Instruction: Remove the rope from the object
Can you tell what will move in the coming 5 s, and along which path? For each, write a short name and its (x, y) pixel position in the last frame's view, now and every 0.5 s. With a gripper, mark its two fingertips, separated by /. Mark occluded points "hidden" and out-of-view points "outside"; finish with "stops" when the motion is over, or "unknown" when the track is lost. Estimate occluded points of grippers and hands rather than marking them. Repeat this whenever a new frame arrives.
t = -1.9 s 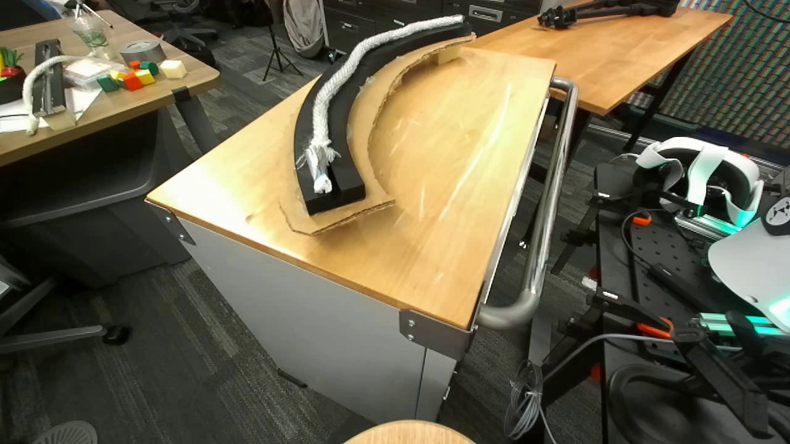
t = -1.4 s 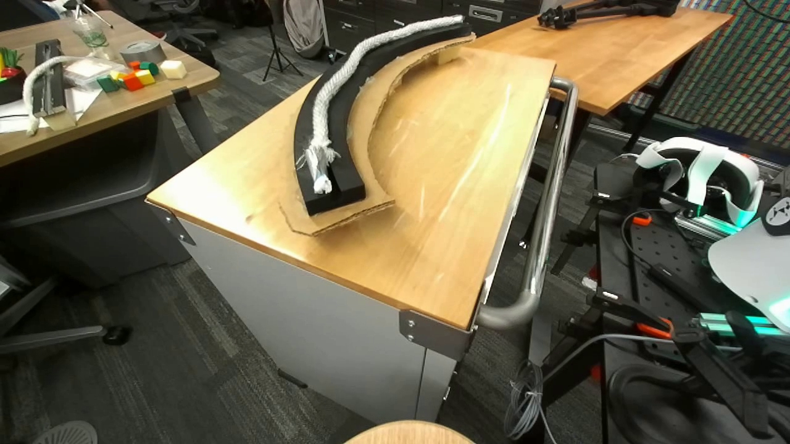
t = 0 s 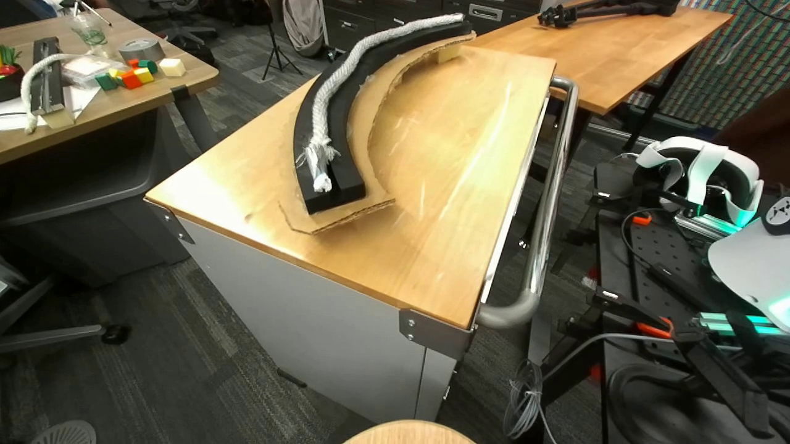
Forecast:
white rope: (346, 72) (346, 72) (346, 72) (346, 72) (346, 72) (347, 72) (347, 72) (349, 67) (383, 80) (381, 87) (380, 89)
black robot gripper: outside outside outside outside (442, 11)/(456, 20) (445, 23)/(451, 30) (447, 23)/(451, 28) (471, 6)/(476, 11) outside (507, 17)/(523, 30) outside

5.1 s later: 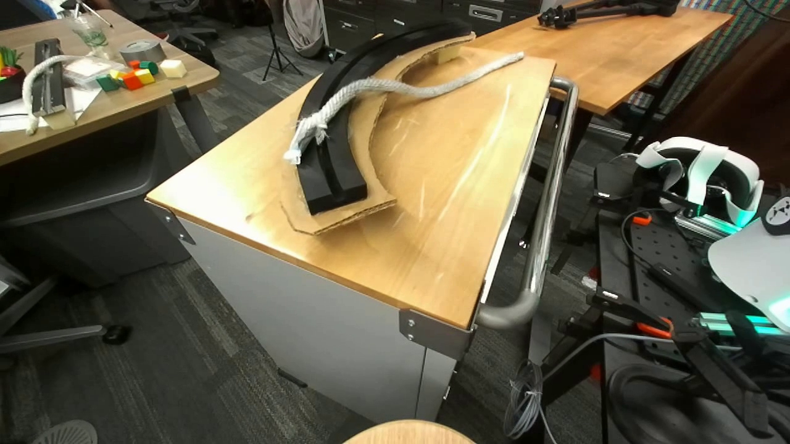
white rope: (380, 89) (380, 89) (380, 89) (380, 89) (380, 89) (380, 89) (380, 89) (380, 88) (381, 87) (381, 86) (444, 88)
black robot gripper: outside outside outside (397, 22)/(426, 39) (377, 39)/(411, 55) (349, 64)/(380, 78) (322, 89)/(349, 101) (307, 105)/(330, 115) (317, 103)/(334, 110) (328, 101)/(338, 106) (437, 104)/(446, 105)

